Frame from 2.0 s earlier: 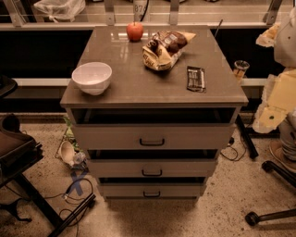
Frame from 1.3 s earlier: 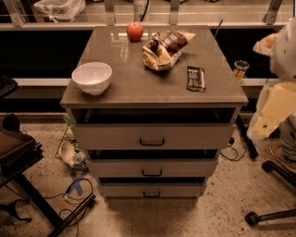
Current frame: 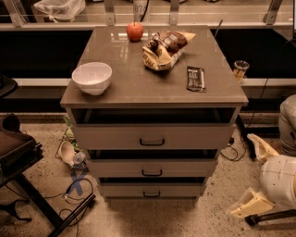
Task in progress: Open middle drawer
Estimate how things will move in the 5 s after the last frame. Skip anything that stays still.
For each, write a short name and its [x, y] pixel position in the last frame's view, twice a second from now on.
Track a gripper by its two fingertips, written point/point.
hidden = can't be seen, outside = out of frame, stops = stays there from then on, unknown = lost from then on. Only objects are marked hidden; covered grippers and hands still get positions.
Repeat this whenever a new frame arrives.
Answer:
robot gripper: [248, 135]/[231, 212] [249, 129]/[229, 206] [238, 132]/[220, 202] [222, 139]/[206, 200] [209, 146]/[193, 200] [200, 156]/[183, 206] [194, 155]/[179, 204] [186, 151]/[174, 196] [184, 150]/[174, 193] [179, 153]/[172, 188] [176, 157]/[173, 177]

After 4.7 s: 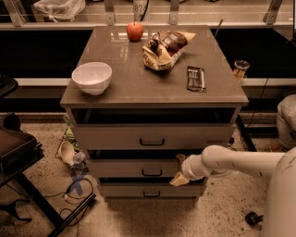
grey drawer with black handle: [152, 165] [152, 166] [152, 168] [152, 171] [152, 173] [152, 175] [152, 177] stops
robot gripper: [177, 156]/[171, 183] [176, 157]/[173, 174] [174, 161]/[173, 172] [173, 166]/[171, 176] [172, 171]/[171, 181] [173, 176]/[172, 185] [175, 181]/[174, 188] [176, 185]/[176, 190] [176, 185]/[176, 190] [176, 183]/[175, 193] [178, 177]/[174, 203]

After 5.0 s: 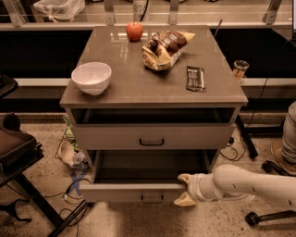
robot gripper: [178, 177]/[174, 203] [182, 169]/[176, 213] [181, 168]/[175, 212] [180, 176]/[176, 206] [191, 197]/[189, 212] [198, 210]/[197, 217] [190, 203]/[188, 211] [184, 185]/[180, 202] [184, 177]/[177, 209] [183, 173]/[174, 211] [177, 181]/[171, 202]

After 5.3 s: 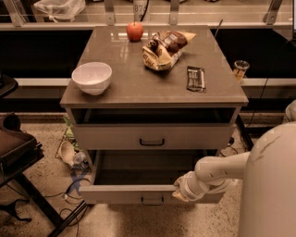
grey drawer with black handle: [152, 179] [152, 181] [152, 181] [152, 184] [152, 187] [152, 191] [152, 194] [152, 195] [153, 198] stops
robot gripper: [174, 184]/[173, 194] [174, 187]/[173, 197] [174, 188]/[173, 198] [175, 195]/[174, 205] [176, 201]/[175, 211] [177, 207]/[177, 218] [179, 215]/[178, 225] [179, 216]/[178, 227] [179, 221]/[179, 232] [179, 221]/[178, 233] [179, 220]/[175, 235]

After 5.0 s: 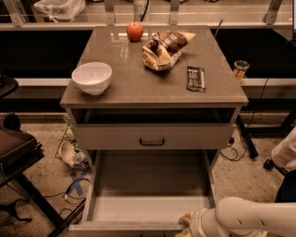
robot gripper: [179, 220]/[175, 235] [183, 209]/[178, 235] [189, 198]/[180, 235] [191, 200]/[185, 228] [187, 185]/[184, 199] [183, 174]/[182, 180] [181, 173]/[181, 180] [180, 181]/[179, 188] [178, 190]/[178, 196] [179, 198]/[179, 204] [186, 208]/[186, 213]

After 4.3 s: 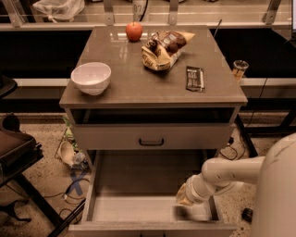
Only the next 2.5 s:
grey drawer with black handle: [153, 198] [153, 200] [153, 202] [153, 203] stops
robot gripper: [177, 195]/[177, 201] [183, 205]/[184, 210] [190, 214]/[191, 219] [195, 221]/[195, 226] [196, 222]/[196, 227] [197, 212]/[196, 231]

